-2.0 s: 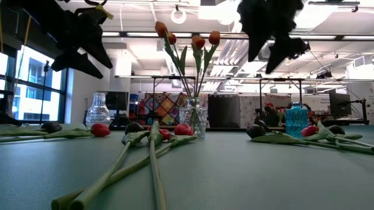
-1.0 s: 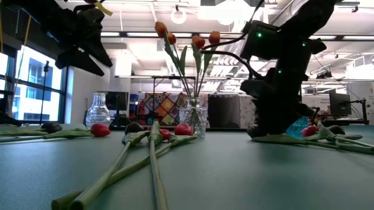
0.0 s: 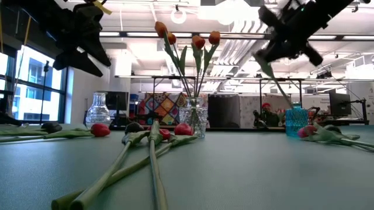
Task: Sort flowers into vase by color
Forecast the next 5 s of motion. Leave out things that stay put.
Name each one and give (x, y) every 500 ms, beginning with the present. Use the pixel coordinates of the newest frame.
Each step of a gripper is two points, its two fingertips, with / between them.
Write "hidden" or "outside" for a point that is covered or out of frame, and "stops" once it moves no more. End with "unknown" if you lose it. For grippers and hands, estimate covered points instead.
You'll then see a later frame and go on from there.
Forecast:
black tulip: (272, 75) (282, 53) (293, 42) (293, 54) (292, 65) (295, 70) stops
blue glass vase: (296, 121) (296, 121) (296, 121) (296, 121) (296, 121) (306, 119) (318, 117) (314, 118) stops
robot's right gripper: (260, 63)/(260, 63) (283, 32)/(283, 33) (293, 16)/(293, 16) (290, 26)/(290, 26) (290, 41)/(290, 41) (283, 61)/(283, 61) (292, 51)/(292, 51) (290, 54)/(290, 54) (282, 50)/(283, 51) (285, 59)/(297, 61) (299, 67)/(312, 70)

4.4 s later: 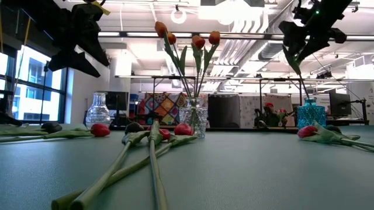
black tulip: (343, 138) (343, 138) (343, 138) (343, 138) (343, 138) (344, 138) (341, 133) (328, 103) (309, 61) (298, 34) (297, 36)
red tulip: (331, 138) (331, 138) (331, 138) (331, 138) (331, 138) (331, 138) (322, 137) (313, 138) (309, 140) stops
robot's right gripper: (288, 59)/(298, 60) (295, 64)/(308, 67) (302, 88)/(316, 91) (319, 89)/(338, 95) (328, 116)/(343, 118) (328, 135)/(342, 137) (339, 141)/(340, 142) (300, 106)/(300, 106) (286, 40)/(286, 40) (287, 7)/(287, 7) (291, 9)/(291, 9)

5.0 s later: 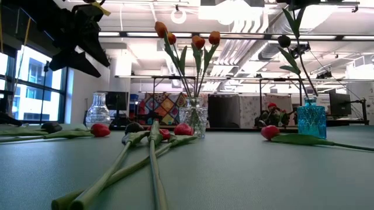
black tulip: (297, 36) (296, 42) (296, 50) (297, 58) (297, 64) stops
black tulip: (28, 131) (28, 131) (28, 131) (28, 131) (28, 131) (28, 131) (28, 131) (28, 131) (28, 131) (47, 100) (71, 62)
robot's left gripper: (100, 76)/(108, 66) (101, 76)/(109, 67) (100, 76)/(108, 67) (101, 76)/(108, 67) (100, 75)/(108, 66) (103, 68)/(110, 58) (68, 93)/(76, 88) (49, 114)/(59, 114) (40, 130)/(48, 134) (56, 134)/(57, 135) (94, 93)/(94, 93)
robot's right gripper: (291, 9)/(291, 9) (290, 11)/(290, 11) (288, 21)/(288, 21) (283, 35)/(288, 35) (292, 39)/(301, 40) (297, 36)/(307, 39) (271, 7)/(276, 15) (258, 6)/(262, 15) (257, 12)/(261, 19) (257, 12)/(261, 20) (262, 22)/(268, 29)

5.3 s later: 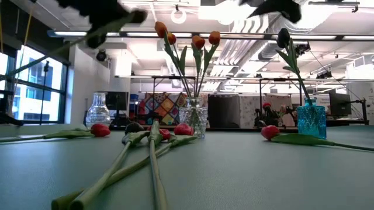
black tulip: (85, 38) (120, 34) (155, 30) (191, 26) (193, 28) hidden (301, 32) (303, 37) (306, 43) stops
robot's left gripper: (137, 24)/(137, 24) outside outside outside outside outside outside outside outside outside (157, 1)/outside
robot's right gripper: (239, 8)/(245, 19) outside outside outside outside outside (300, 17)/(300, 17) (302, 28)/(302, 28) (302, 31)/(302, 31) (301, 20)/(301, 20) (301, 29)/(301, 29)

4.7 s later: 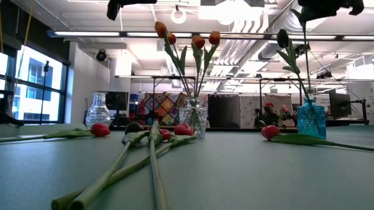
black tulip: (304, 33) (306, 47) (306, 48) (302, 53) (298, 57) stops
black tulip: (116, 163) (116, 163) (116, 163) (116, 163) (116, 163) (116, 163) (118, 164) (121, 155) (109, 104) (156, 38) (214, 19)
red tulip: (155, 160) (155, 160) (155, 160) (155, 160) (155, 160) (155, 160) (156, 160) (160, 160) (163, 161) stops
red tulip: (137, 166) (137, 166) (137, 166) (137, 166) (137, 166) (137, 166) (138, 166) (142, 166) (144, 167) stops
robot's left gripper: (157, 1)/outside (154, 7)/(157, 2) (143, 29)/(147, 23) (123, 59)/(127, 52) (119, 57)/(123, 50) (116, 96)/(123, 90) (128, 128)/(138, 122) (138, 144)/(147, 139) (150, 108)/(151, 107) outside outside
robot's right gripper: (301, 20)/(301, 20) (301, 39)/(302, 39) (299, 40)/(311, 44) (299, 6)/(311, 15) (297, 28)/(311, 36) (308, 10)/(324, 23) (315, 8)/(331, 22) (318, 7)/(333, 21) (308, 10)/(322, 26) outside outside

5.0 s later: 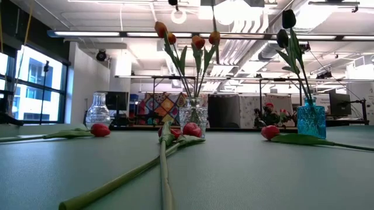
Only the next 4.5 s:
black tulip: (214, 19) (221, 19) (221, 20) (219, 20) (218, 19) hidden (302, 22) (308, 24) (310, 33) (306, 35)
robot's left gripper: outside outside outside outside outside outside outside outside (156, 18)/(159, 13) (148, 35)/(152, 30)
robot's right gripper: outside outside outside outside outside outside (294, 8)/(294, 8) outside (307, 15)/(307, 15) (304, 14)/(304, 14)

